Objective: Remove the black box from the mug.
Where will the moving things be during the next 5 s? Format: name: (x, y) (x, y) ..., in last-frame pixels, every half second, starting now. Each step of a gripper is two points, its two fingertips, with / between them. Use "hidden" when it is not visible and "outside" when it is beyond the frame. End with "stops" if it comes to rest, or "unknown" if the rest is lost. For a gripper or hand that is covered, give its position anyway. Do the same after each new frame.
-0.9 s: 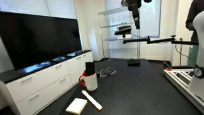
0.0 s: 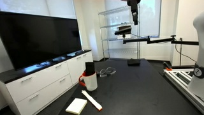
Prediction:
gripper: (136, 25)/(135, 22) (123, 25)/(123, 23) (115, 22)/(116, 16) (116, 25)/(117, 19) (107, 39)/(107, 37) (102, 44)/(101, 43) (98, 48)/(95, 49) (95, 50)/(91, 51) (97, 56)/(92, 59) (93, 60)/(88, 63) (92, 63)/(89, 65)

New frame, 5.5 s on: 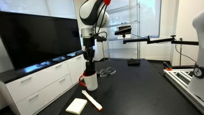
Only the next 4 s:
black box: (91, 73) (98, 63) (105, 61) (110, 68) (109, 72) (109, 75) stops
gripper: (91, 64)/(89, 65) (93, 52)/(91, 52) (106, 53)/(106, 54) (107, 62)/(108, 65) (107, 62)/(110, 66) (107, 59)/(111, 66) (107, 59)/(111, 66) (109, 57)/(111, 63) (110, 51)/(112, 56)

